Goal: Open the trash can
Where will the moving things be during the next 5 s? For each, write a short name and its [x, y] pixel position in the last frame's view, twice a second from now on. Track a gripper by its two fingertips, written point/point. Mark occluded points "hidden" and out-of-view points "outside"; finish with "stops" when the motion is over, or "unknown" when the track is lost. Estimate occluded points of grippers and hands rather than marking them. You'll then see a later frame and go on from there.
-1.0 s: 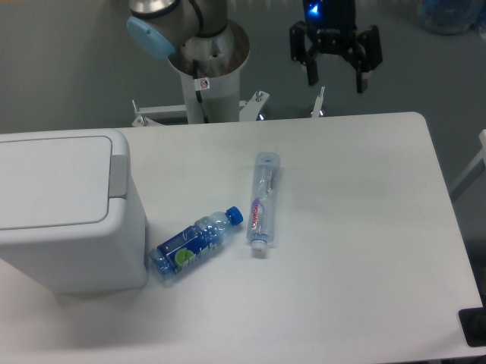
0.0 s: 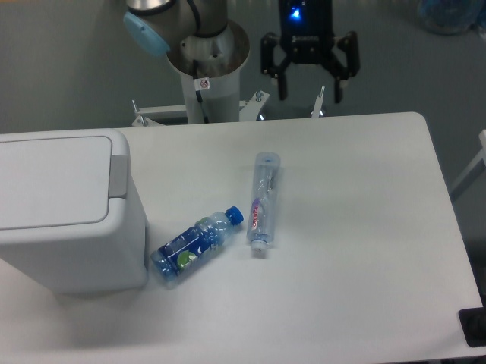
gripper: [334, 111]/[283, 109] [273, 143]/[219, 142] [205, 183]/[146, 180] [182, 197]/[123, 193] [179, 203]/[121, 199] [180, 205]/[123, 200] [180, 205]/[123, 201] [180, 205]/[124, 201] [181, 205]/[124, 200] [181, 205]/[125, 200] [170, 199]/[110, 191]

